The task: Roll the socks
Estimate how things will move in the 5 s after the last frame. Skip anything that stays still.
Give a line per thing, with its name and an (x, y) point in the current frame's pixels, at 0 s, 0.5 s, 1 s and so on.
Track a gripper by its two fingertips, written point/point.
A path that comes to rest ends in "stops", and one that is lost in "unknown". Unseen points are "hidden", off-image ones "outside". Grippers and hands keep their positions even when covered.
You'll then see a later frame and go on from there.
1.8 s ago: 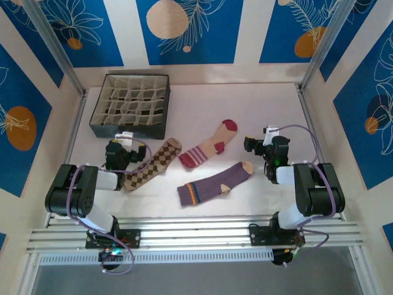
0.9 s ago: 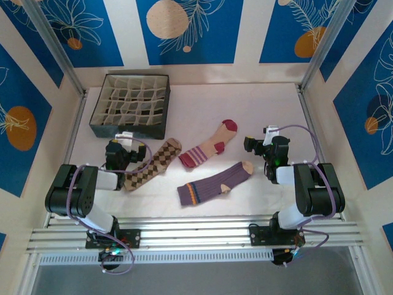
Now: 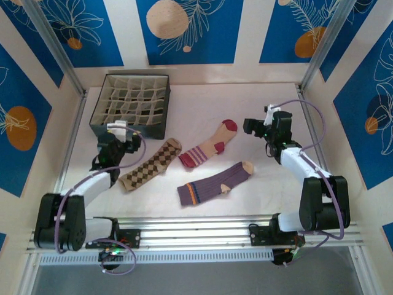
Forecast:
brown argyle sock: (152, 165) (152, 165) (154, 165) (179, 163) (179, 163) (178, 163) (176, 163) (178, 162) (184, 162) (186, 163) (187, 163)
beige and red striped sock: (209, 145) (209, 145) (212, 144) (232, 136) stops
purple sock with orange stripe: (215, 184) (215, 184) (215, 184) (215, 184) (215, 184) (216, 184) (217, 184) (218, 184) (224, 184) (229, 184) (231, 184)
robot's left gripper: (118, 131)/(136, 133) (129, 156)/(135, 154) (151, 170)/(155, 169) (178, 167)/(183, 166) (155, 158)/(163, 154) (134, 171)/(142, 165) (134, 173)/(142, 168) (139, 168)/(149, 164) (164, 167)/(171, 171) (174, 173)/(179, 180) (181, 182)/(185, 189)
robot's right gripper: (248, 121)/(267, 122) (183, 144)/(192, 141) (171, 155)/(176, 154) (188, 143)/(193, 143) (185, 153)/(192, 151) (162, 187)/(171, 179) (159, 193)/(167, 182) (172, 186)/(172, 186) (184, 182)/(184, 182) (194, 187)/(194, 187) (191, 187)/(192, 187)

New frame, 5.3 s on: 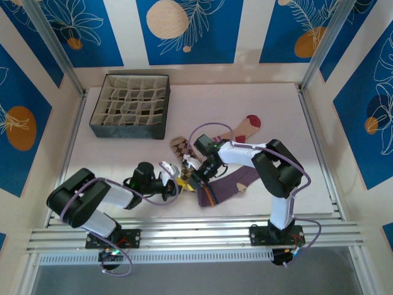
brown argyle sock: (187, 163) (187, 163) (187, 160) (187, 159) (190, 158) (193, 159) stops
robot's left gripper: (185, 184)/(185, 185) (185, 183)/(185, 183) (183, 179)/(183, 179) (180, 172)/(182, 176) (182, 174)/(184, 181) (192, 176)/(192, 184) (192, 179)/(192, 187) (195, 182)/(195, 182) (197, 184)/(197, 184) (196, 178)/(196, 178) (195, 175)/(195, 175)
robot's right gripper: (191, 189)/(191, 188) (193, 180)/(197, 178) (191, 181)/(196, 179) (193, 179)/(196, 178) (197, 178)/(200, 177) (202, 178)/(205, 177) (202, 178)/(205, 178) (206, 173)/(212, 173) (203, 171)/(206, 171) (203, 175)/(207, 175) (201, 174)/(205, 174)

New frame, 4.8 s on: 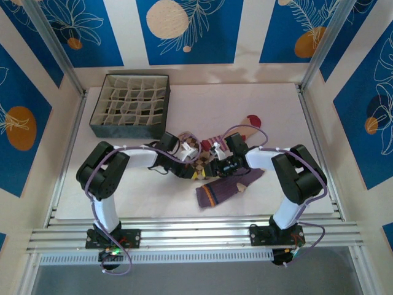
robot's left gripper: (195, 176)/(195, 176) (194, 175)/(195, 175) (192, 169)/(193, 173) (197, 175)/(198, 181) (202, 171)/(203, 175) (203, 169)/(203, 171) (202, 169)/(203, 171) (197, 168)/(199, 174) (197, 171)/(198, 179) (199, 176)/(199, 184) (202, 179)/(202, 179)
robot's right gripper: (203, 175)/(207, 175) (204, 173)/(204, 173) (207, 174)/(207, 174) (208, 176)/(208, 177) (206, 177)/(208, 177) (207, 167)/(212, 168) (209, 171)/(210, 171) (209, 173)/(209, 173) (209, 174)/(209, 174) (209, 174)/(209, 174) (208, 173)/(213, 174)

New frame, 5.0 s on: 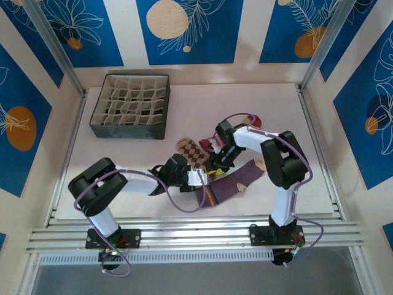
robot's left gripper: (202, 179)/(202, 179) (201, 178)/(201, 178) (199, 176)/(199, 176) (197, 174)/(197, 174) (193, 173)/(195, 175) (192, 166)/(195, 172) (198, 172)/(199, 181) (201, 177)/(201, 177) (201, 174)/(201, 174) (198, 168)/(198, 168) (198, 167)/(198, 167)
robot's right gripper: (208, 173)/(213, 174) (207, 166)/(212, 167) (205, 169)/(210, 170) (203, 170)/(207, 171) (203, 171)/(203, 171) (205, 173)/(205, 173) (206, 174)/(206, 174) (206, 174)/(208, 174) (208, 166)/(215, 168) (206, 161)/(212, 163) (204, 163)/(209, 165)

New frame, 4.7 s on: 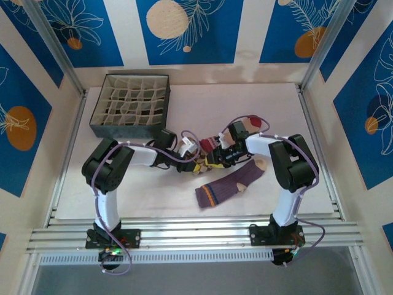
brown argyle sock: (196, 158) (195, 159) (194, 160) (192, 160) (193, 160) (191, 161) (189, 162) (190, 162) (188, 161) (192, 160) (196, 163)
robot's left gripper: (198, 167)/(198, 167) (197, 167)/(198, 168) (196, 169)/(198, 175) (201, 173)/(202, 181) (202, 174)/(203, 174) (197, 170)/(197, 170) (197, 168)/(197, 168) (191, 164)/(194, 168) (197, 171)/(199, 179) (199, 171)/(199, 171) (203, 172)/(203, 172)
robot's right gripper: (206, 164)/(212, 165) (206, 164)/(206, 164) (206, 169)/(206, 169) (206, 171)/(206, 171) (208, 170)/(215, 172) (205, 160)/(211, 161) (201, 165)/(205, 166) (203, 167)/(203, 167) (203, 169)/(203, 169) (205, 168)/(205, 168) (212, 173)/(219, 175)

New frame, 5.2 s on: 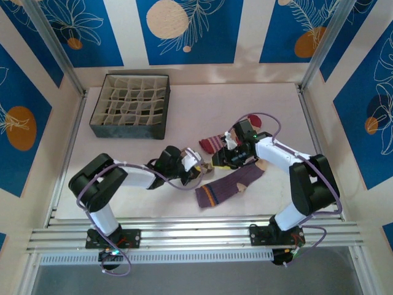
brown argyle sock: (195, 162) (190, 162) (192, 162) (200, 163) (203, 163) (203, 164) (201, 164) (199, 165) (199, 165) (200, 166) (202, 167)
robot's left gripper: (200, 170)/(200, 170) (196, 167)/(196, 167) (198, 167)/(198, 167) (203, 168)/(203, 168) (203, 168)/(203, 168) (201, 167)/(201, 168) (196, 166)/(197, 168) (189, 163)/(191, 170) (196, 171)/(197, 180) (202, 175)/(202, 175) (203, 175)/(203, 175)
robot's right gripper: (212, 165)/(219, 167) (202, 163)/(208, 164) (205, 164)/(205, 164) (210, 173)/(216, 174) (209, 161)/(215, 162) (206, 167)/(210, 168) (204, 168)/(204, 168) (206, 170)/(206, 170) (206, 171)/(206, 171) (207, 170)/(208, 171) (205, 164)/(208, 165)

